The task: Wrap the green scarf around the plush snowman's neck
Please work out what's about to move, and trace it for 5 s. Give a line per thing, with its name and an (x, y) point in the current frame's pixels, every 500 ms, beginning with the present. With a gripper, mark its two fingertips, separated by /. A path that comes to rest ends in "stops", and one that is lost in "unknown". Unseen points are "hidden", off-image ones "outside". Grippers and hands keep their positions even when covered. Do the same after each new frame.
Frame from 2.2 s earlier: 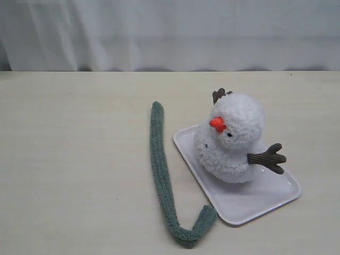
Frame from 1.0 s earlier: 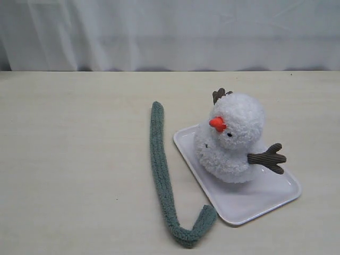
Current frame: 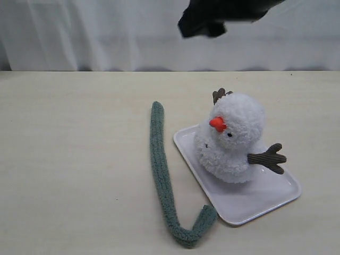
green scarf: (168, 187) (168, 187) (168, 187) (168, 187) (170, 186) (181, 167) (205, 118) (215, 121) (223, 125) (233, 122) (235, 119)
robot's right gripper: (181, 31)/(212, 16) (140, 139)/(168, 121) (141, 175)/(167, 158) (146, 180)/(171, 165) (148, 180)/(166, 169) (163, 138)/(164, 136) (212, 72)/(214, 70) (210, 84)/(212, 82) (219, 72)/(220, 70) (255, 76)/(257, 73) (263, 83)/(264, 80)

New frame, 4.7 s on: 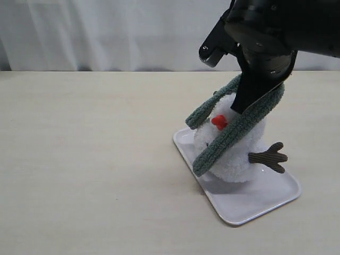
green scarf: (236, 117) (234, 121) (246, 127) (244, 125) (243, 124) (246, 130) (245, 133) stops
robot's right gripper: (267, 83)/(269, 80) (254, 81)/(255, 78) (265, 88)/(266, 85) (252, 77)/(254, 75) (255, 78)/(256, 75) (267, 89)/(269, 86) (259, 99)/(261, 97) (255, 102)/(261, 95) (249, 101)/(277, 78) (254, 78)/(287, 60) (262, 42)/(265, 41)

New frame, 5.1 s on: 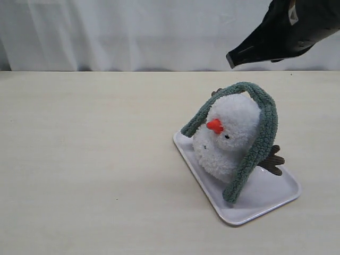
green scarf: (244, 132) (243, 136) (239, 142) (241, 141) (241, 142) (241, 143) (240, 142) (241, 143) stops
robot's right gripper: (263, 50)/(265, 49) (258, 93)/(260, 93) (251, 118)/(253, 117) (258, 98)/(262, 96) (247, 117)/(260, 113) (254, 145)/(256, 144) (256, 122)/(258, 121) (260, 155)/(262, 154) (244, 153)/(246, 152) (240, 125)/(242, 125) (317, 99)/outside

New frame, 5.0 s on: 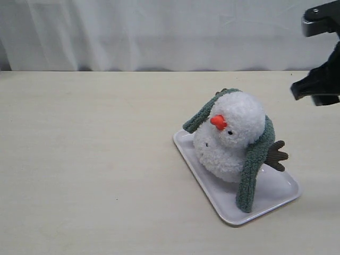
green scarf: (243, 145) (243, 145) (243, 145) (243, 144) (244, 144) (243, 142) (234, 135) (227, 132) (219, 129) (217, 126) (217, 126)
white plush snowman: (231, 138) (231, 138) (231, 138) (232, 137) (233, 136) (232, 135) (223, 132) (219, 130) (213, 129) stops
white rectangular tray: (237, 172) (237, 172) (237, 172) (238, 171) (238, 170) (238, 169) (231, 165) (224, 161) (216, 160) stops
robot's right gripper: (317, 99)/outside (332, 145)/outside (295, 161)/(319, 167) (284, 163)/(304, 166) (272, 164)/(288, 163) (278, 160)/(282, 159) (268, 147)/(271, 144) (260, 136)/(262, 134) (236, 126)/(237, 125) (270, 109)/(272, 109) (274, 122)/(285, 127)

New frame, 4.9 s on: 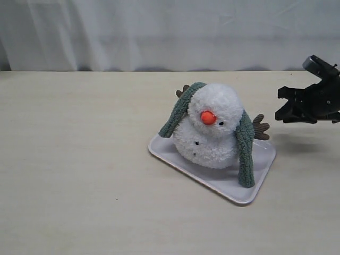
green scarf: (217, 126) (217, 126) (217, 126) (217, 126) (216, 126) (210, 129) (198, 126) (196, 122) stops
white plush snowman: (211, 127) (211, 127) (211, 127) (211, 127) (210, 127) (208, 132) (199, 131) (199, 125) stops
white rectangular tray: (214, 158) (214, 158) (214, 158) (214, 158) (213, 158) (209, 158) (199, 153) (197, 150) stops
robot's right gripper: (276, 116)/(282, 119) (275, 144)/(290, 151) (274, 153)/(288, 159) (267, 154)/(281, 160) (263, 148)/(274, 150) (263, 143)/(266, 143) (245, 127)/(248, 127) (239, 122)/(249, 120) (246, 115)/(261, 113) (257, 126)/(273, 127) (260, 121)/(277, 122)

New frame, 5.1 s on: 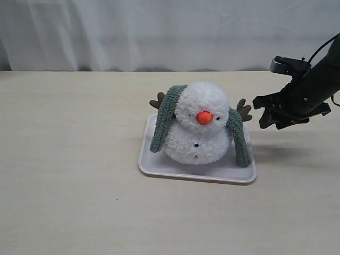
green scarf: (197, 121) (197, 121) (195, 122) (194, 123) (193, 124) (191, 120) stops
robot's right gripper: (260, 125)/(277, 126) (254, 148)/(270, 150) (245, 146)/(259, 149) (241, 149)/(254, 152) (245, 149)/(249, 150) (247, 148)/(250, 149) (241, 143)/(244, 144) (245, 131)/(263, 134) (229, 60)/(249, 60) (139, 145)/(160, 137) (138, 139)/(164, 131)

